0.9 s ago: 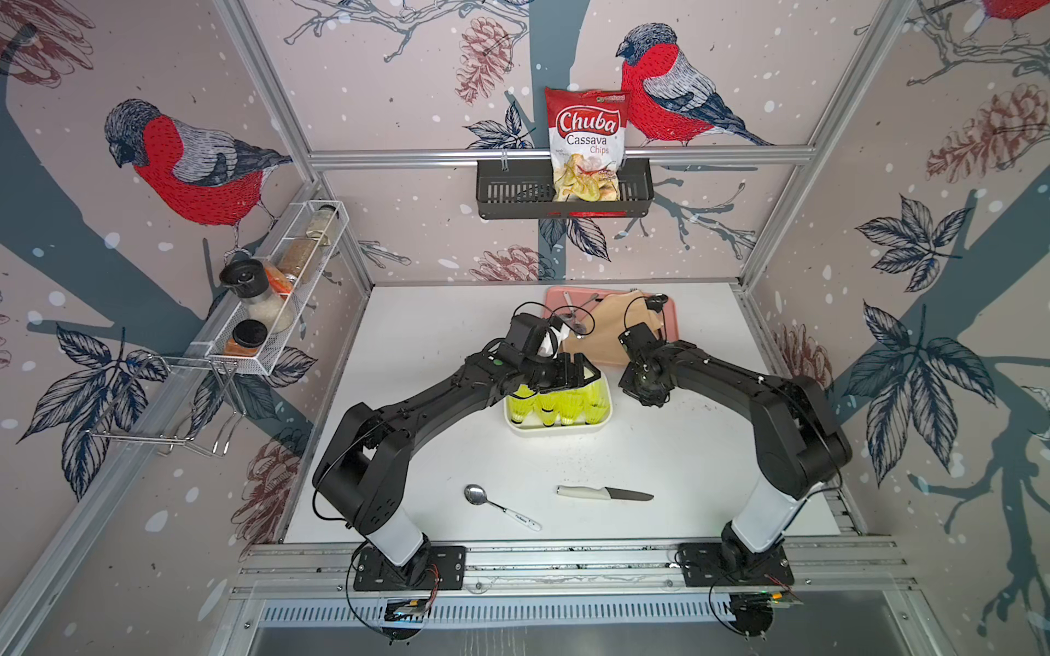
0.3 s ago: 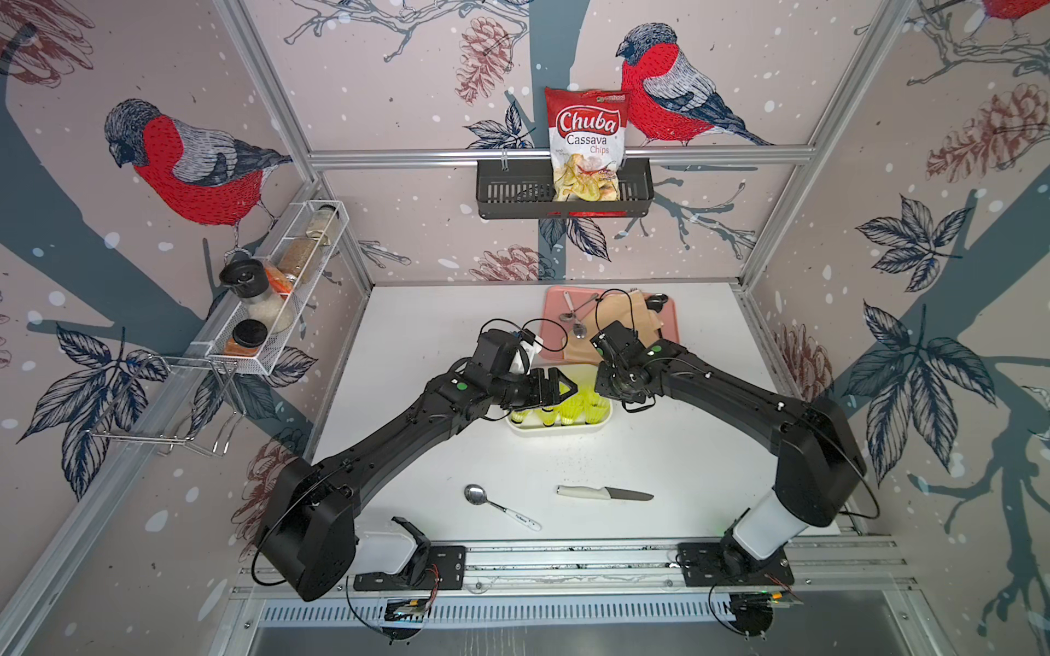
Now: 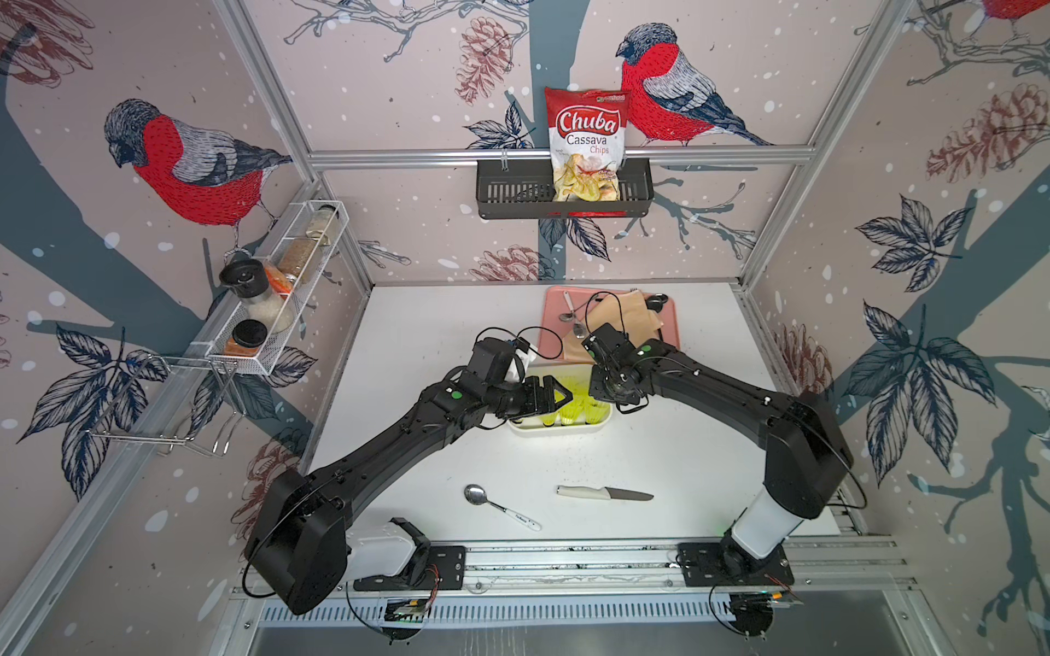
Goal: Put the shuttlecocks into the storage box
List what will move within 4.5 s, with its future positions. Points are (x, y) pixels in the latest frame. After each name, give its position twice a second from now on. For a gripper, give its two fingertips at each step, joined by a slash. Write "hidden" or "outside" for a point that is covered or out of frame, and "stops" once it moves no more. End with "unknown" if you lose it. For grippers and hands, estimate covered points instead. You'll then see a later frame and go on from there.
robot's left gripper: (544, 403)/(571, 397) (543, 411)/(570, 404) (543, 413)/(570, 406) (542, 412)/(569, 404) (500, 386)/(531, 372) (401, 378)/(444, 361) (383, 388)/(424, 374) (387, 393)/(428, 381) (391, 374)/(432, 363) unknown
robot's right gripper: (599, 391)/(609, 393) (593, 397)/(603, 398) (586, 400)/(607, 402) (601, 389)/(623, 393) (620, 356)/(661, 369) (714, 328)/(754, 353) (715, 373)/(757, 390) (705, 376)/(745, 389) (705, 362)/(746, 374) unknown

